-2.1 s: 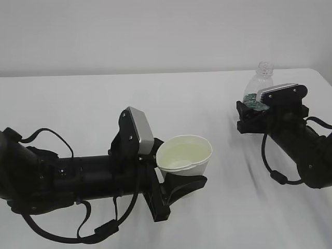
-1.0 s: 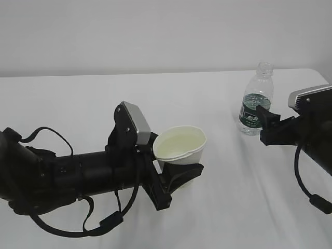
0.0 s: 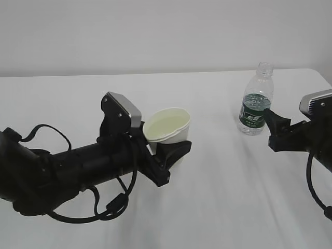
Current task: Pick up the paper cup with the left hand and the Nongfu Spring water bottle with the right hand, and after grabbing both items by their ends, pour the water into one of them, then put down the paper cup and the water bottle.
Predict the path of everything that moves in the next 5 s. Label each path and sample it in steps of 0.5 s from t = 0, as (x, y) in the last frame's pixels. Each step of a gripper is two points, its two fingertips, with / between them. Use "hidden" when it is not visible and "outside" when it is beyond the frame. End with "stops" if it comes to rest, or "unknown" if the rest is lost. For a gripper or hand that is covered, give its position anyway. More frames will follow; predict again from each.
white paper cup: (168, 135) (158, 125) (139, 115) (122, 107) (109, 103) (96, 99) (82, 95) (68, 92) (54, 90) (45, 89) (44, 92)
robot's left gripper: (168, 129)/(183, 141) (157, 121)/(174, 131) (137, 112)/(154, 120) (121, 107)/(138, 113) (109, 103)/(126, 109) (95, 100)/(112, 104) (81, 97)/(98, 100) (66, 95)/(84, 97) (51, 93)/(70, 95) (43, 92)/(62, 94) (41, 95)/(60, 96)

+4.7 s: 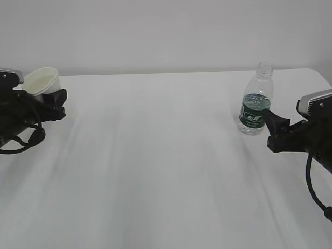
white paper cup: (44, 88) (44, 95) (45, 101) (46, 106) (46, 113) (46, 115) (45, 116) (46, 118) (46, 119) stops
robot's left gripper: (41, 92)/(60, 94) (43, 100)/(62, 101) (42, 104)/(60, 104) (42, 108)/(61, 109) (42, 114)/(61, 115) (40, 114)/(59, 115) (40, 117)/(59, 118) (41, 118)/(59, 119) (38, 116)/(61, 117) (37, 118)/(61, 119) (31, 124)/(56, 125)
robot's right gripper: (266, 115)/(296, 107) (264, 116)/(294, 107) (262, 116)/(292, 108) (262, 117)/(291, 108) (262, 118)/(291, 109) (263, 127)/(293, 118) stops

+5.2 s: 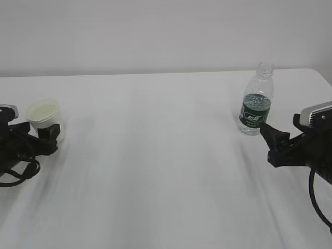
robot's left gripper: (29, 128)/(54, 129) (23, 135)/(49, 136) (17, 118)/(44, 119) (5, 90)/(33, 92) outside/(21, 71) outside/(3, 53) outside outside outside outside outside
robot's right gripper: (264, 129)/(293, 120) (264, 129)/(293, 121) (265, 129)/(294, 121) (271, 116)/(302, 108) (278, 100)/(311, 92) (287, 93)/(321, 85) (303, 83)/outside (320, 79)/outside outside outside outside

